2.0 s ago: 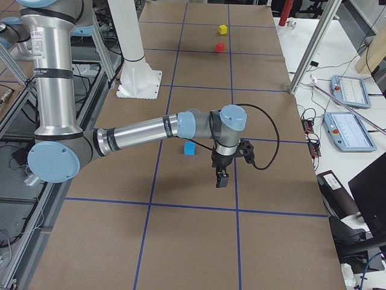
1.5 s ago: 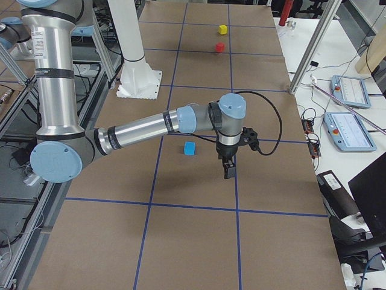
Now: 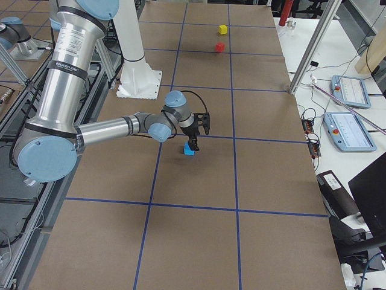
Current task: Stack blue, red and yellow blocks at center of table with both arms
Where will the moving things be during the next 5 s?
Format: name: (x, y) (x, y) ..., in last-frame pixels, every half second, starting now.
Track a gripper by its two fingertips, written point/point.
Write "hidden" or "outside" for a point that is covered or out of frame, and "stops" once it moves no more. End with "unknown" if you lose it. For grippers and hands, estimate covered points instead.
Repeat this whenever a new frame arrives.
blue block: (189, 149) (189, 149) (189, 149) (193, 143) (204, 124) (215, 105) (222, 91) (219, 89) (216, 87) stops
robot's right gripper: (199, 136)/(198, 150) (195, 136)/(194, 149) (192, 141)/(192, 154) (190, 145)/(190, 153) (200, 128)/(200, 136) (217, 101)/(217, 107) (222, 81)/(222, 86) (215, 80)/(215, 85) (215, 82)/(214, 87) (227, 70)/(226, 79) (255, 75)/(257, 87)

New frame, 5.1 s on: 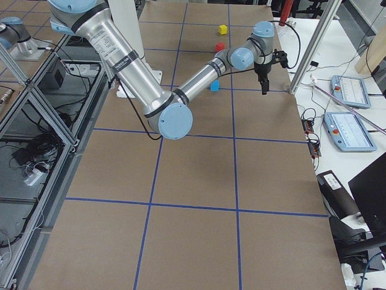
red block: (220, 47) (220, 47) (220, 47) (220, 47) (220, 47) (222, 47) (219, 58) (217, 69) (215, 78) stops
robot's left gripper: outside/(227, 3) (225, 25)/(219, 30) (223, 40)/(217, 45) (222, 44)/(217, 49) (220, 47)/(216, 50) (225, 46)/(222, 49) (222, 53)/(222, 57) (213, 74)/(213, 78) (213, 76)/(214, 81) stops
robot's right gripper: (260, 82)/(263, 94) (259, 119)/(268, 134) (251, 133)/(261, 149) (250, 134)/(260, 150) (250, 135)/(260, 152) (245, 145)/(253, 162) (236, 161)/(243, 180) (233, 166)/(239, 185) stops

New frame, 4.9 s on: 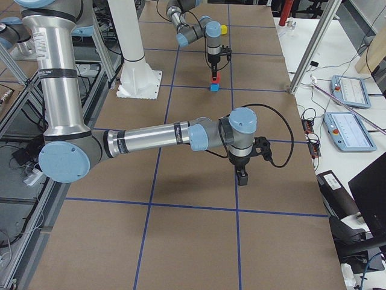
robot's left gripper: (213, 76)/(213, 81) (213, 76)/(213, 82) (213, 77)/(213, 82) (214, 74)/(213, 82) (219, 52)/(216, 59) (228, 22)/(221, 28) (229, 19)/(221, 23) (227, 24)/(219, 27) (226, 25)/(218, 28) stops

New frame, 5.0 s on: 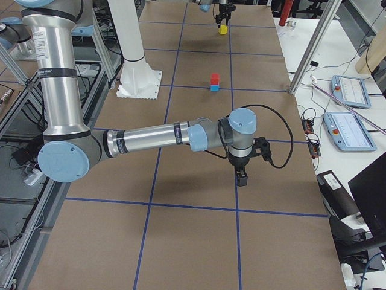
yellow block: (223, 30) (226, 30) (230, 32) (235, 40) (233, 52) (223, 66) (220, 68) (218, 71) (215, 72) stops
robot's left gripper: (226, 27)/(218, 30) (225, 30)/(220, 32) (233, 29)/(229, 31) (238, 39)/(236, 41) (231, 54)/(230, 58) (220, 68)/(219, 72) (216, 70)/(215, 75) (215, 69)/(215, 74) (214, 70)/(214, 75) (213, 67)/(213, 75) (221, 42)/(218, 50)

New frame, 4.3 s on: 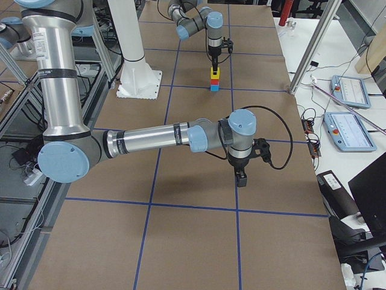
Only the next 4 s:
robot's left gripper: (213, 69)/(214, 76) (217, 55)/(214, 63) (230, 17)/(225, 23) (226, 4)/(223, 11) (219, 0)/(217, 5) outside/(215, 5) outside/(218, 3) stops
robot's right gripper: (234, 166)/(239, 185) (234, 167)/(239, 186) (229, 175)/(233, 195) (218, 188)/(222, 209) (215, 192)/(218, 213) (216, 191)/(220, 212) (217, 189)/(221, 211) stops

